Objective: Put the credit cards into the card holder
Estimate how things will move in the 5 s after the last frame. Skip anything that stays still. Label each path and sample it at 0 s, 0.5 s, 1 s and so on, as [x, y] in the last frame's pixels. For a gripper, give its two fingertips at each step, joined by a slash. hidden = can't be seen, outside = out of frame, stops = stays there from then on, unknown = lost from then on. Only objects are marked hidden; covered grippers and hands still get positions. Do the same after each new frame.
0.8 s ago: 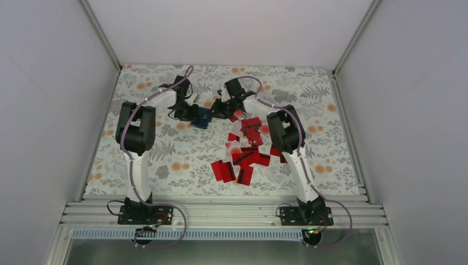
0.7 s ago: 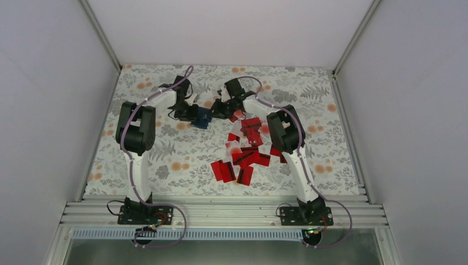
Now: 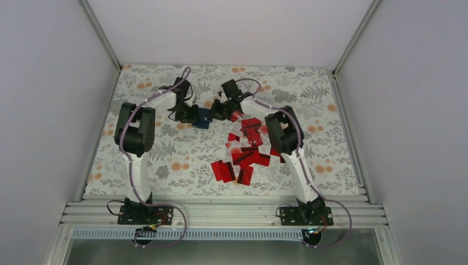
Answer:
dark blue card holder: [203, 119] [208, 123] [213, 126] [216, 126] stops
robot's left gripper: [194, 123]/[199, 122] [200, 129]/[205, 128] [206, 135]/[211, 134] [208, 134]/[212, 133] [208, 133]/[212, 133] stops
robot's right gripper: [207, 115]/[210, 117] [210, 116]/[212, 118] [214, 119]/[220, 121] [225, 127]/[228, 128] [223, 125]/[226, 126] [224, 124]/[227, 124] [222, 123]/[225, 124] stops

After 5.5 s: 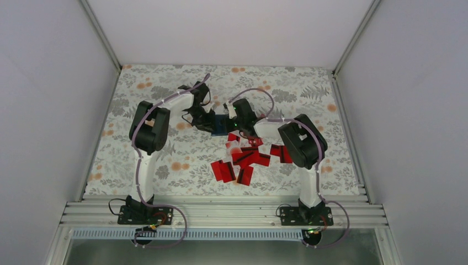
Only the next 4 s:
robot's left gripper: [212, 132]/[216, 131] [212, 132]/[216, 132] [211, 132]/[217, 132] [189, 114]/[210, 117] [148, 92]/[173, 93] [136, 110]/[162, 110] [136, 117]/[159, 117] [138, 113]/[161, 114] [139, 112]/[163, 113]
robot's right gripper: [221, 123]/[222, 123] [222, 124]/[223, 124] [217, 123]/[223, 120] [233, 77]/[252, 74] [291, 68]/[311, 71] [296, 99]/[319, 103] [286, 119]/[307, 118] [286, 117]/[307, 115] [286, 114]/[307, 112]

